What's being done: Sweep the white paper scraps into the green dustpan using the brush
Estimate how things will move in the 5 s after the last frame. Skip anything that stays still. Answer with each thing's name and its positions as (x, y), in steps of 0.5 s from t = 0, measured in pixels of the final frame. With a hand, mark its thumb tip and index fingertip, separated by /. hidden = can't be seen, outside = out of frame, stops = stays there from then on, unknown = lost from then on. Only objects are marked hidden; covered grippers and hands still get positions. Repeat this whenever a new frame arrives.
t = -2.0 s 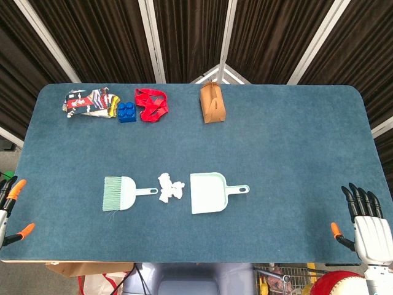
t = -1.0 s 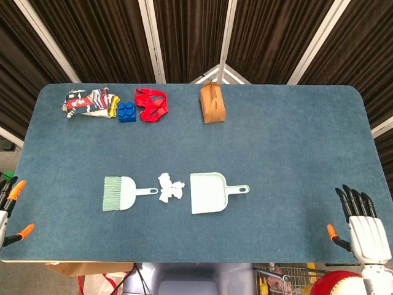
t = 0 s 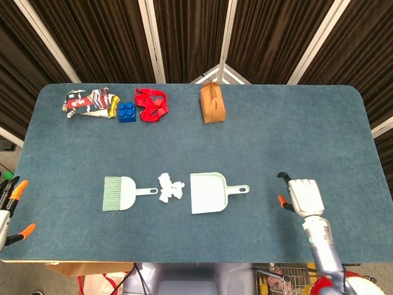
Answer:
green dustpan: (214, 192) (214, 192) (214, 192) (214, 192) (214, 193) (213, 191) (218, 186) (223, 185) (226, 181) stops
left robot hand: (35, 225)/(27, 181) (35, 225)/(27, 182) (35, 225)/(27, 182) (35, 225)/(28, 181) (35, 225)/(28, 181) (36, 225)/(29, 182) (48, 220)/(47, 176) (73, 207)/(77, 173) (94, 191)/(98, 168) (109, 189)/(112, 172) (125, 193)/(127, 177)
right robot hand: (279, 196)/(278, 176) (262, 197)/(261, 184) (249, 198)/(247, 181) (243, 198)/(241, 178) (240, 199)/(239, 185) (238, 196)/(237, 184) (243, 189)/(242, 178) (248, 188)/(247, 177) (252, 184)/(250, 173) stops

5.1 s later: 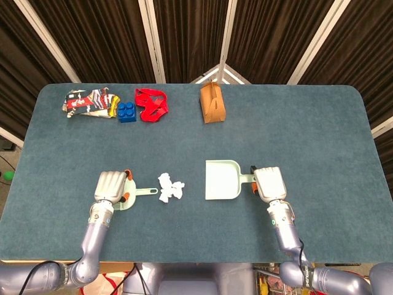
green brush: (127, 193) (127, 193) (127, 193) (136, 189) (154, 186) (171, 188) (191, 187) (185, 173) (171, 175) (184, 184) (208, 186)
green dustpan: (228, 179) (229, 179) (230, 179) (231, 179) (228, 185) (224, 190) stops
white paper scraps: (171, 187) (171, 187) (171, 187) (171, 187) (171, 187) (177, 188) (192, 189) (195, 189) (196, 189) (201, 189) (212, 188)
left robot hand: (128, 194)/(130, 178) (138, 198)/(140, 184) (141, 197)/(142, 187) (148, 192)/(149, 183) (164, 189)/(165, 180) (182, 192)/(184, 182) (202, 191)/(204, 181) (193, 179)/(195, 168) (180, 180)/(183, 170) (193, 189)/(195, 179) (216, 192)/(218, 182)
right robot hand: (253, 183)/(252, 172) (254, 183)/(252, 172) (255, 183)/(254, 171) (256, 183)/(255, 172) (254, 187)/(252, 176) (250, 190)/(248, 180) (247, 191)/(244, 181) stops

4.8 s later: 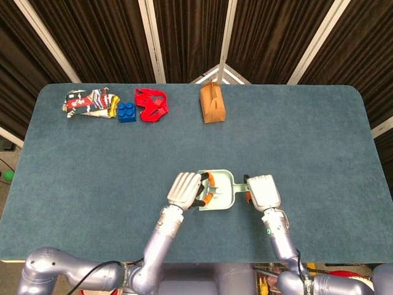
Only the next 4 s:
green brush: (203, 189) (209, 179) (186, 166) (158, 158) (137, 153) (116, 153) (117, 159) (138, 164) (138, 164)
white paper scraps: (209, 189) (215, 188) (215, 188) (214, 191) stops
left robot hand: (212, 195)/(214, 184) (216, 186)/(218, 176) (190, 174)/(193, 163) (162, 167)/(165, 156) (140, 163)/(144, 152) (119, 159)/(125, 148) (105, 159)/(116, 136) (101, 171)/(113, 129) (99, 185)/(104, 141)
right robot hand: (247, 192)/(245, 181) (247, 193)/(244, 182) (247, 194)/(245, 183) (248, 197)/(245, 183) (251, 197)/(246, 174) (253, 197)/(246, 169) (253, 197)/(245, 169) (259, 195)/(252, 167) (267, 192)/(262, 164)

